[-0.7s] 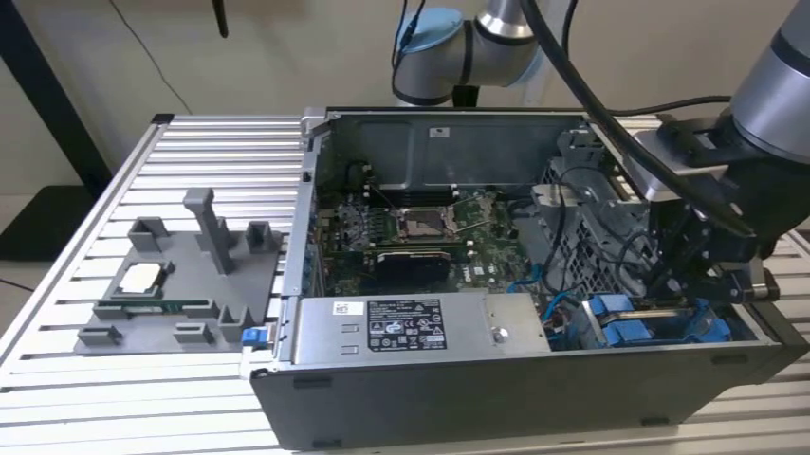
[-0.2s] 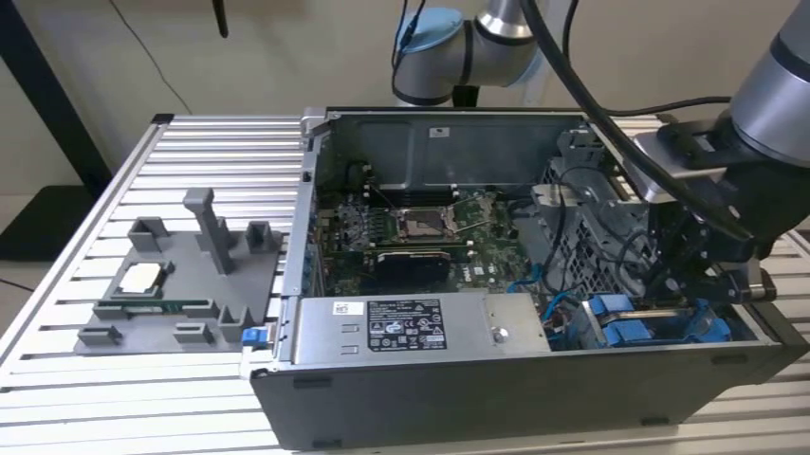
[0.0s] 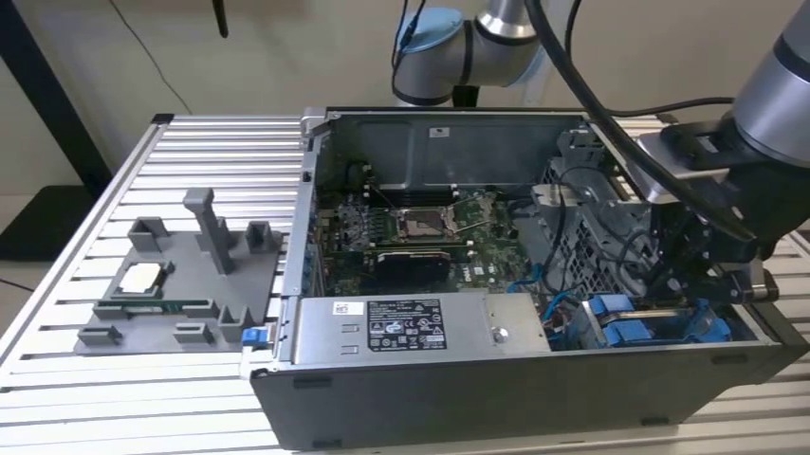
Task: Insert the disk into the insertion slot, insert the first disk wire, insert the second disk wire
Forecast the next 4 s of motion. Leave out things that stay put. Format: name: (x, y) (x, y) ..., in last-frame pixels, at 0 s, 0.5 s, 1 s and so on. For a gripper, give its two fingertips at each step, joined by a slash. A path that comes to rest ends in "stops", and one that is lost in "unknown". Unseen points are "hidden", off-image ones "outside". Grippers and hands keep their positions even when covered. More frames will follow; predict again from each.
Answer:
gripper: (658, 285)/(660, 290) (659, 286)/(662, 291) (658, 288)/(661, 293) (655, 292)/(658, 297) (650, 287)/(660, 306) (655, 279)/(666, 298) (661, 271)/(672, 290) (665, 266)/(676, 285) (670, 258)/(681, 278)

